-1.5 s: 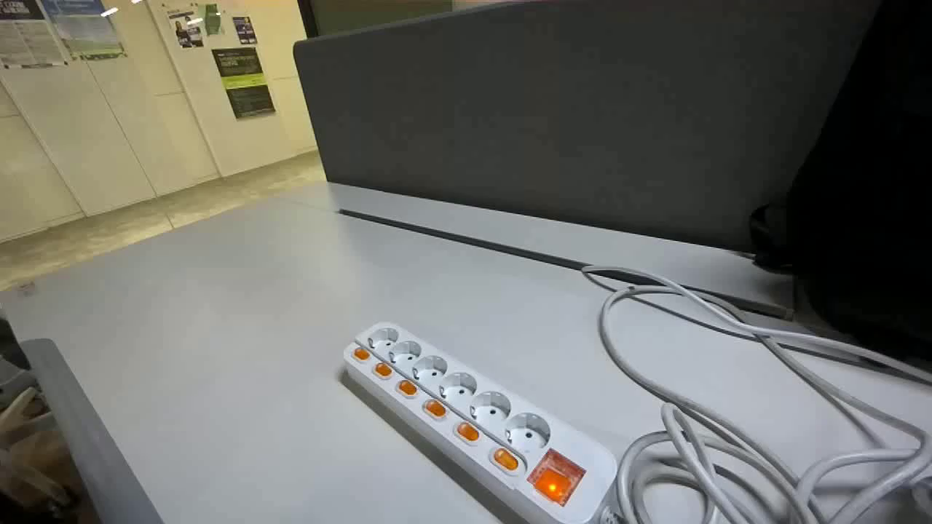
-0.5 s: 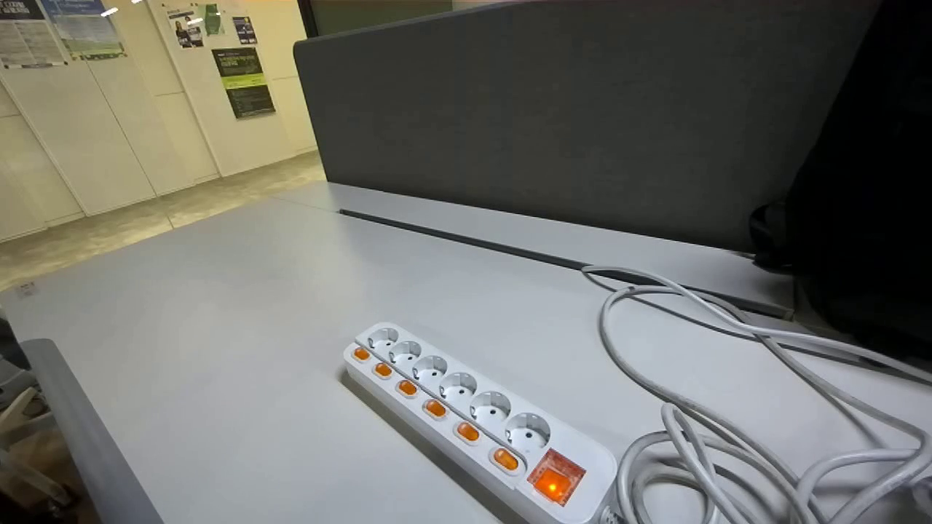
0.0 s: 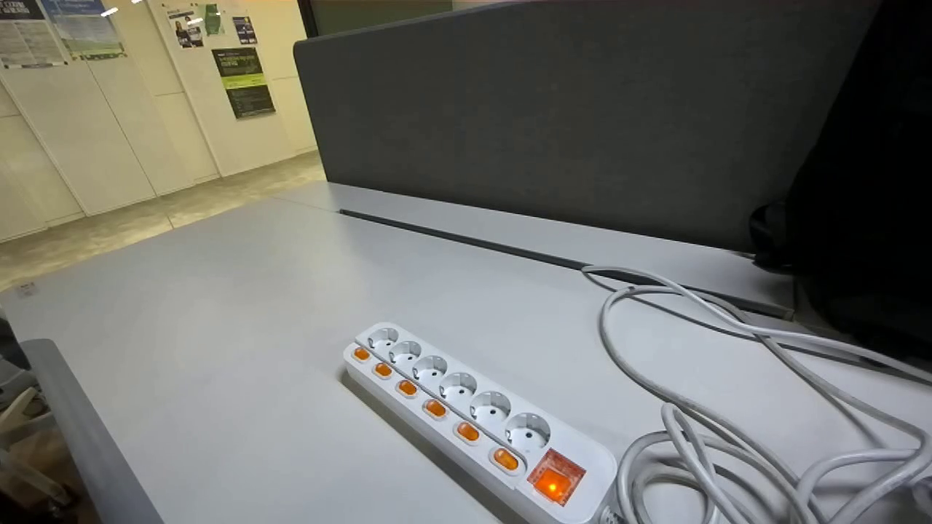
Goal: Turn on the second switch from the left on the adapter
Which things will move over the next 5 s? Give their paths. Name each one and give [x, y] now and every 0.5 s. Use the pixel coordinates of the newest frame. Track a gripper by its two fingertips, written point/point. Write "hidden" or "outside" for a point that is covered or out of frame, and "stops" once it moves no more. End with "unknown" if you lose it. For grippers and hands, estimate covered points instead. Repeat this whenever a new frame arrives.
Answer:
gripper: outside [147, 3]/[135, 37] [251, 140]/[237, 148] [298, 194]/[298, 194] [309, 211]/[309, 211] [325, 228]/[324, 228] [377, 283]/[377, 283] [370, 330]/[370, 330] [366, 351]/[366, 351] [372, 360]/[372, 360] [378, 369]/[378, 369]

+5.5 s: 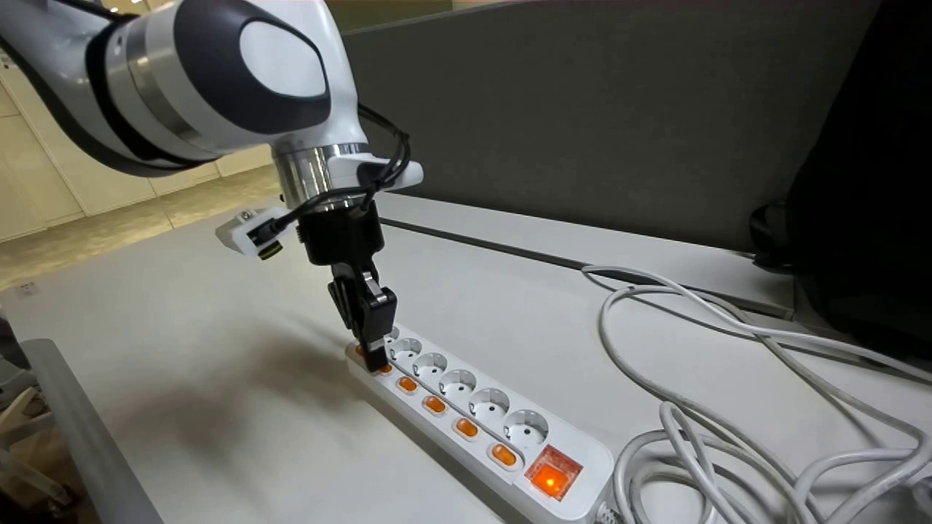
white power strip with orange switches: [473, 421] [473, 420] [462, 416] [447, 411] [433, 406] stops
white power cord: [756, 421] [755, 421] [750, 419] [742, 416] [734, 413] stops
gripper: [379, 366]/[378, 366] [388, 371]/[388, 371] [377, 369]/[377, 369] [365, 366]/[365, 366] [353, 361]/[353, 361] [354, 354]/[354, 353] [338, 337]/[337, 337] [339, 339]/[338, 339] [341, 346]/[341, 346] stops

